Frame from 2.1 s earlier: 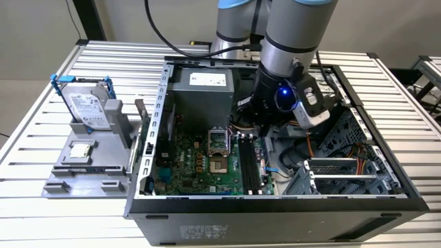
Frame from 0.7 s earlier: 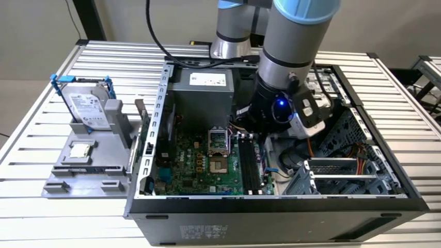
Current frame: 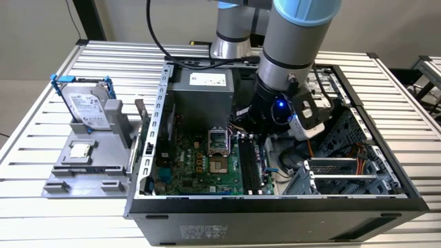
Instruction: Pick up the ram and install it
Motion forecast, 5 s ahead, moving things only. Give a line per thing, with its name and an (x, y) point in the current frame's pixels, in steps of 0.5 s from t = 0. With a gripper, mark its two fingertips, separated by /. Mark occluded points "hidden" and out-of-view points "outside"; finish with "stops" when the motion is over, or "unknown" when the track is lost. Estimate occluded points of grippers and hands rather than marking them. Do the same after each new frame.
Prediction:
RAM stick: (260, 152) (261, 154) (261, 156) (261, 157) (261, 158) (260, 160) (259, 162) stops
gripper: (260, 142)/(260, 142) (260, 144)/(260, 144) (260, 146)/(260, 146) (260, 148)/(260, 148) (259, 149)/(259, 149) (258, 150)/(258, 150) (257, 152)/(257, 152) stops

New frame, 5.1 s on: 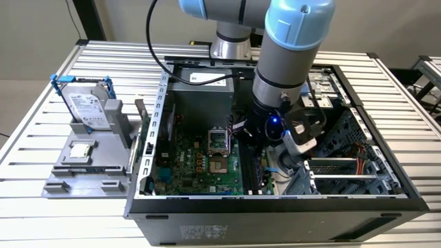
gripper: (255, 153)/(255, 153) (255, 153)/(255, 153) (255, 153)/(255, 153) (255, 154)/(255, 154) (255, 155)/(255, 155) (255, 155)/(255, 155) (255, 155)/(255, 155) (275, 152)/(238, 152) (276, 149)/(239, 149) (278, 144)/(240, 144) (258, 147)/(258, 147)

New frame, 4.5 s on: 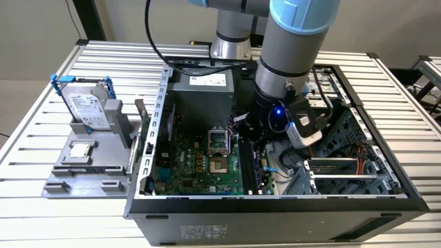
gripper: (278, 144)/(240, 144) (258, 147)/(258, 147) stops

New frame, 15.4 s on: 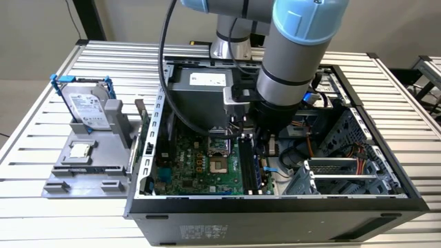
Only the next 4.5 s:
gripper: (257, 152)/(257, 152) (257, 154)/(257, 154) (257, 156)/(257, 156) (256, 158)/(256, 158) (256, 158)/(256, 158) (258, 153)/(258, 153) (260, 147)/(260, 147) (263, 141)/(263, 141) (265, 136)/(265, 136) (265, 136)/(265, 136)

